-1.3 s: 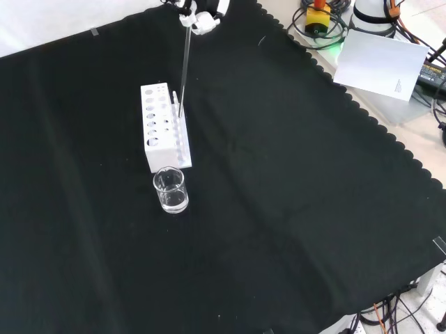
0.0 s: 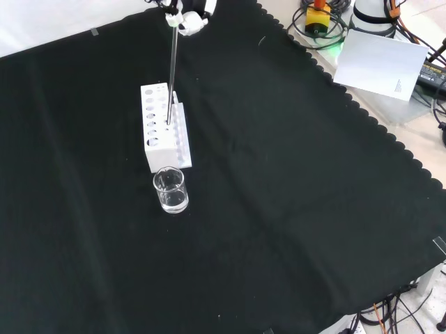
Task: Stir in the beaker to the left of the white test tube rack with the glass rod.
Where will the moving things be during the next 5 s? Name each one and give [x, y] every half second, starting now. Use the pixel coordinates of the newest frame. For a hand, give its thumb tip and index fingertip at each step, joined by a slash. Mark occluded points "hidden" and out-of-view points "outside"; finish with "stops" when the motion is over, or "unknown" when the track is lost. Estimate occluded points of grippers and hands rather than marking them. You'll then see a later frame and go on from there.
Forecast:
glass rod: [172, 72] [171, 86] [170, 104] [170, 119] [170, 132] [167, 145] [165, 157] [163, 165] [159, 159] [164, 158] [170, 165]
white robot hand: [180, 29]/[174, 22] [178, 42]/[171, 36] [175, 60]/[168, 55] [173, 76]/[166, 72] [172, 90]/[164, 87] [169, 105]/[161, 102] [165, 119]/[157, 117] [161, 128]/[154, 127] [157, 123]/[149, 121] [164, 122]/[156, 120] [171, 128]/[163, 128]

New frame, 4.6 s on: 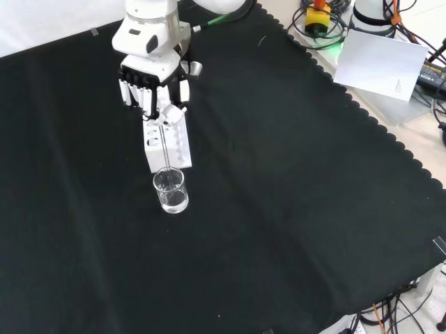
glass rod: [166, 158] [171, 166] [165, 163] [159, 159] [161, 163] [164, 166] [167, 168] [171, 164] [175, 160] [174, 163] [163, 163]
white robot hand: [167, 122]/[158, 120] [172, 130]/[164, 129] [166, 127]/[157, 126] [159, 123]/[151, 122] [161, 126]/[153, 125] [163, 130]/[155, 129] [166, 131]/[158, 131] [172, 128]/[163, 127] [177, 124]/[169, 123] [176, 127]/[167, 127] [163, 125]/[155, 125]

